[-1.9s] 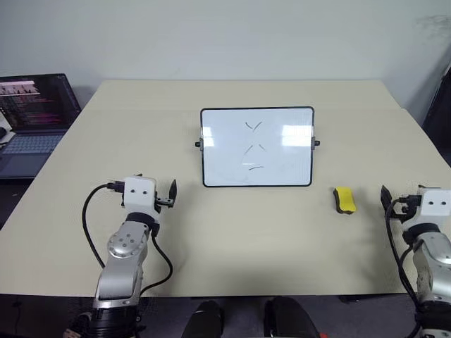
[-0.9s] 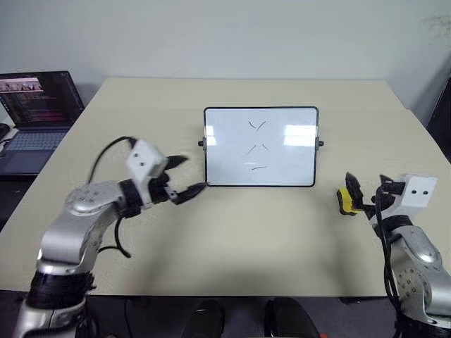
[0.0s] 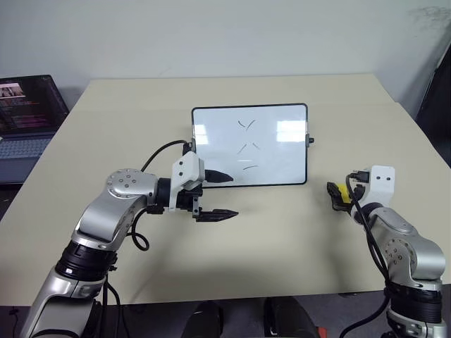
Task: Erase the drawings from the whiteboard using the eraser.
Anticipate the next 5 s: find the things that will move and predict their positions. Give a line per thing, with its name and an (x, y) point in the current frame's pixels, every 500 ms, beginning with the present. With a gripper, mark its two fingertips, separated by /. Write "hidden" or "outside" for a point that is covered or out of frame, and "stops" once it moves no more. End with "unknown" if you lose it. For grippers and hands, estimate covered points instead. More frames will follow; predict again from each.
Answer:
yellow and black eraser: (341, 196) (341, 196) (342, 195) (312, 158) (258, 131) (257, 121) (256, 120) (240, 128) (233, 129) (233, 130) (237, 132)
left gripper: (239, 213)/(234, 180) (240, 214)/(235, 181) (238, 216)/(232, 184) (221, 184)/(204, 160) (215, 155)/(191, 136) (213, 148)/(188, 130) (211, 151)/(187, 134) (211, 153)/(186, 137) stops
right gripper: (328, 182)/(357, 179) (328, 187)/(352, 184) (331, 187)/(348, 184) (299, 154)/(317, 149) (247, 132)/(263, 120) (246, 122)/(261, 111) (246, 121)/(260, 109) (231, 130)/(244, 118) (224, 131)/(237, 119) (224, 132)/(237, 120) (228, 133)/(241, 121)

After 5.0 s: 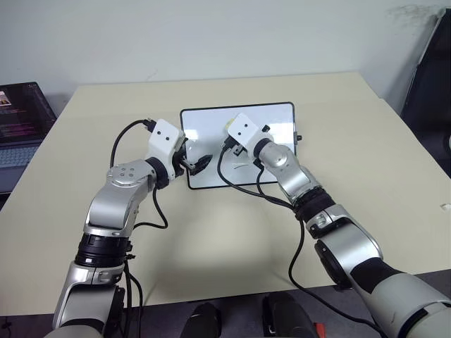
yellow and black eraser: (237, 132) (249, 123) (263, 155) (259, 138) (235, 151) (246, 142) (237, 156) (242, 149) (245, 145) (249, 143) (252, 142)
left gripper: (213, 155)/(188, 139) (211, 156)/(187, 140) (203, 172)/(179, 158) (200, 178)/(176, 164) (200, 179)/(177, 164) (201, 178)/(177, 164) (203, 180)/(180, 165) (205, 181)/(182, 166) (206, 181)/(183, 167) stops
right gripper: (228, 133)/(241, 121) (237, 123)/(253, 113) (250, 156)/(265, 143) (248, 138)/(262, 125) (226, 153)/(238, 141) (236, 144)/(249, 132) (228, 159)/(240, 146) (233, 151)/(245, 139) (236, 147)/(249, 135) (240, 145)/(253, 133) (242, 144)/(255, 132)

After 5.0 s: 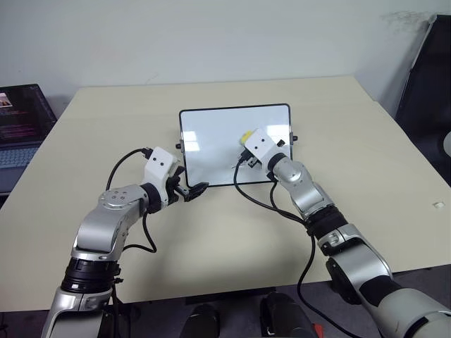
yellow and black eraser: (252, 142) (253, 149) (255, 155) (259, 152) (283, 174) (277, 162) (279, 140) (257, 154) (232, 178) (262, 168) (238, 171)
left gripper: (209, 183)/(186, 168) (210, 183)/(188, 168) (212, 184)/(190, 168) (212, 183)/(190, 168) (206, 190)/(183, 176) (207, 194)/(183, 180) (216, 193)/(194, 174) (216, 192)/(195, 172) (213, 192)/(193, 173) (211, 193)/(190, 175) (203, 194)/(182, 178)
right gripper: (242, 144)/(255, 132) (244, 151)/(257, 139) (245, 157)/(258, 145) (247, 151)/(263, 142) (271, 173)/(285, 162) (266, 162)/(278, 150) (268, 139)/(282, 129) (247, 155)/(259, 145) (222, 180)/(232, 168) (253, 169)/(262, 157) (229, 174)/(239, 161)

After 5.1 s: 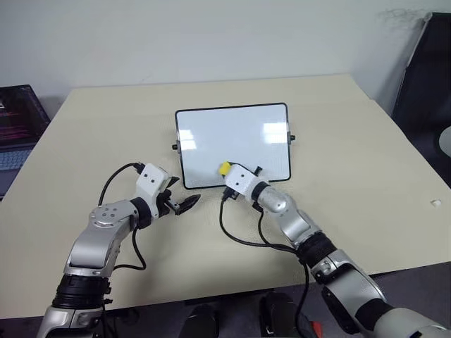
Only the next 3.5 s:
yellow and black eraser: (231, 172) (243, 160) (276, 166) (305, 178) (327, 187) (329, 191) (326, 194) (332, 195)
left gripper: (201, 194)/(180, 178) (203, 194)/(182, 177) (230, 196)/(213, 175) (260, 202)/(249, 175) (285, 207)/(278, 175) (284, 210)/(277, 178) (258, 181)/(241, 157) (194, 197)/(164, 192)
right gripper: (222, 175)/(231, 162) (235, 163)/(244, 150) (267, 166)/(279, 156) (295, 174)/(311, 167) (316, 180)/(335, 175) (319, 182)/(340, 178) (312, 163)/(342, 161) (317, 208)/(348, 202)

